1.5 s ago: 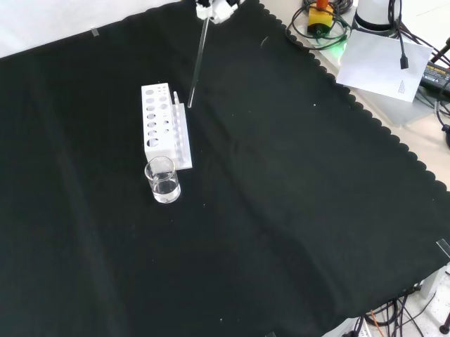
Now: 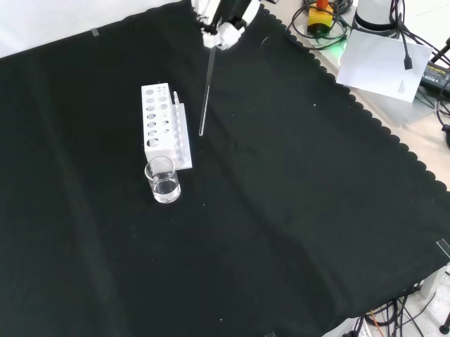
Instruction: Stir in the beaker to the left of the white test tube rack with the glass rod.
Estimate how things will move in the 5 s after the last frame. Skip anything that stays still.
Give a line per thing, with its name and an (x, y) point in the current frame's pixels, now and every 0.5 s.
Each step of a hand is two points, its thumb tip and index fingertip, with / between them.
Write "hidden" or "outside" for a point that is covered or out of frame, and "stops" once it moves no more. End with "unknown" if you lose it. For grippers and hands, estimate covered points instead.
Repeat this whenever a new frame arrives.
glass rod: (207, 88) (189, 103) (175, 115) (164, 124) (156, 136) (156, 152) (155, 153) (163, 150) (170, 156) (165, 157) (162, 147)
white robot hand: (219, 45)/(211, 43) (199, 60)/(191, 58) (183, 74)/(175, 73) (169, 84)/(162, 83) (161, 98)/(153, 97) (158, 116)/(151, 116) (157, 117)/(150, 119) (167, 116)/(159, 118) (175, 123)/(167, 126) (170, 125)/(163, 128) (167, 114)/(160, 116)

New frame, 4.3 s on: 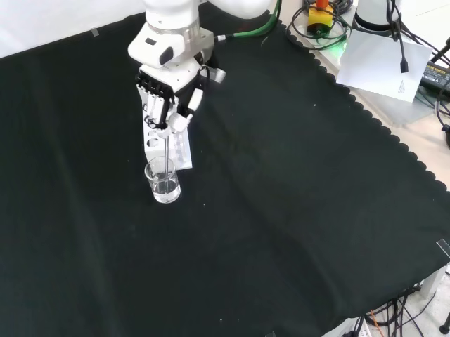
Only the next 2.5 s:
glass rod: (167, 161) (164, 151) (166, 148) (171, 152) (170, 150) (169, 148)
white robot hand: (172, 130)/(164, 133) (168, 118)/(161, 121) (171, 115)/(163, 117) (176, 118)/(168, 120) (175, 116)/(167, 118) (174, 113)/(166, 115)

